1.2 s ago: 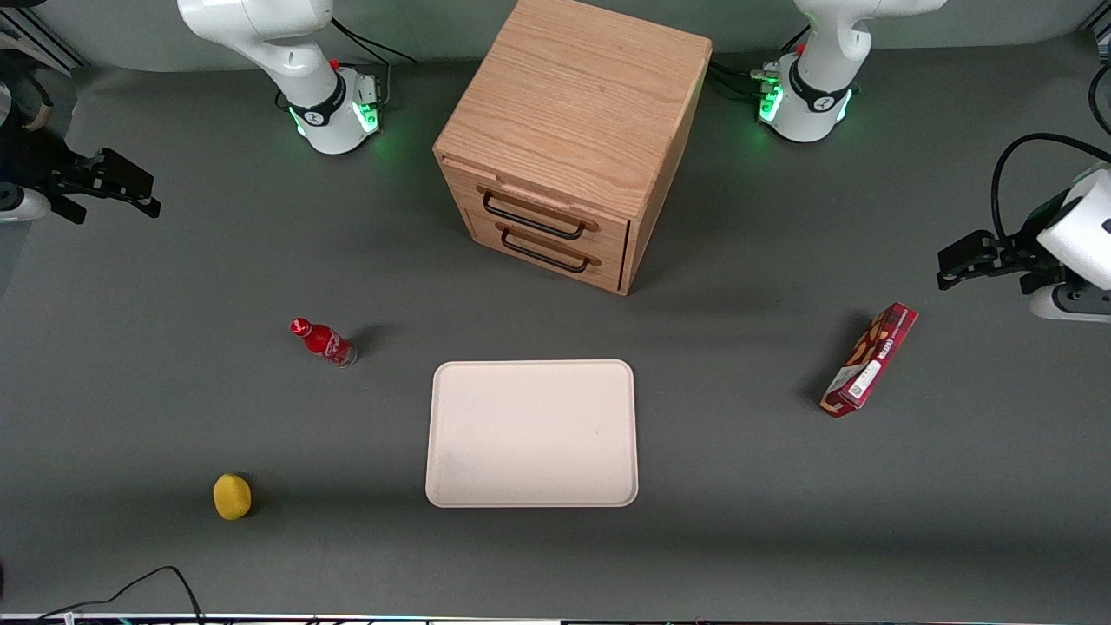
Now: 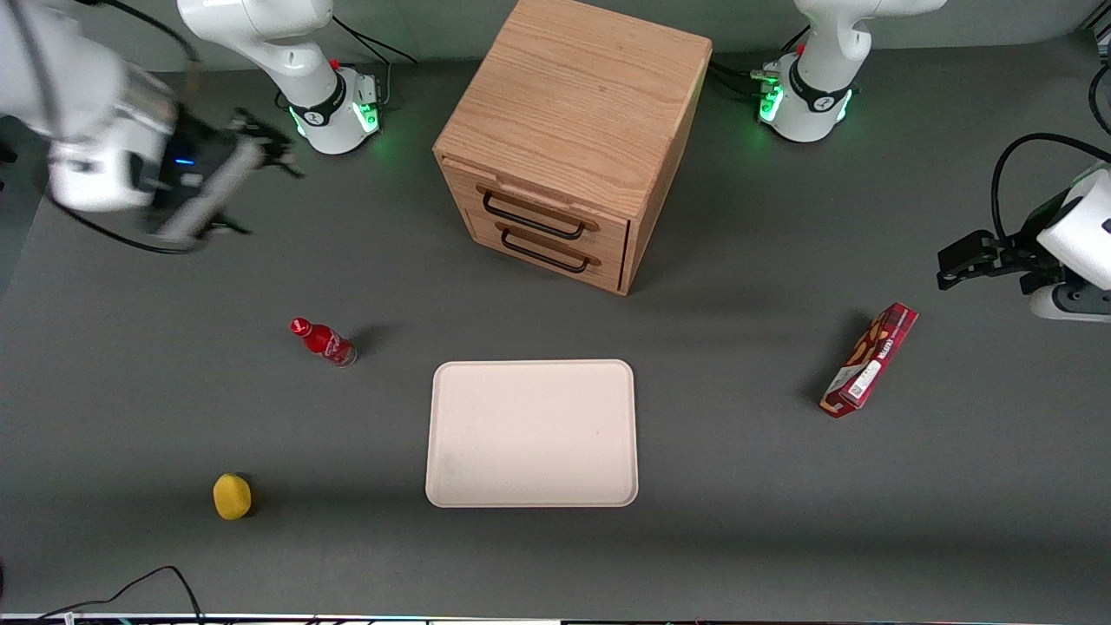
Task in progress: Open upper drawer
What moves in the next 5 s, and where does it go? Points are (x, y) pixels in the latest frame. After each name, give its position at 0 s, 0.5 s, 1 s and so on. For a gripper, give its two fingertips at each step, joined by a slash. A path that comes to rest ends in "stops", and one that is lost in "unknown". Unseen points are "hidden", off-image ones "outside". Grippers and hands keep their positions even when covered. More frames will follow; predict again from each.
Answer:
wooden upper drawer with black handle: (557, 154) (557, 154) (557, 154) (557, 154) (556, 158) (546, 183) (528, 224) (514, 260) stops
gripper: (249, 227)/(297, 176) (418, 260)/(445, 204) (491, 272)/(513, 219) (510, 268)/(532, 218) (512, 266)/(533, 216) (496, 307)/(520, 259) (461, 354)/(490, 307) (415, 397)/(447, 348) (319, 341)/(375, 292) (83, 247)/(163, 233) (125, 246)/(186, 240)

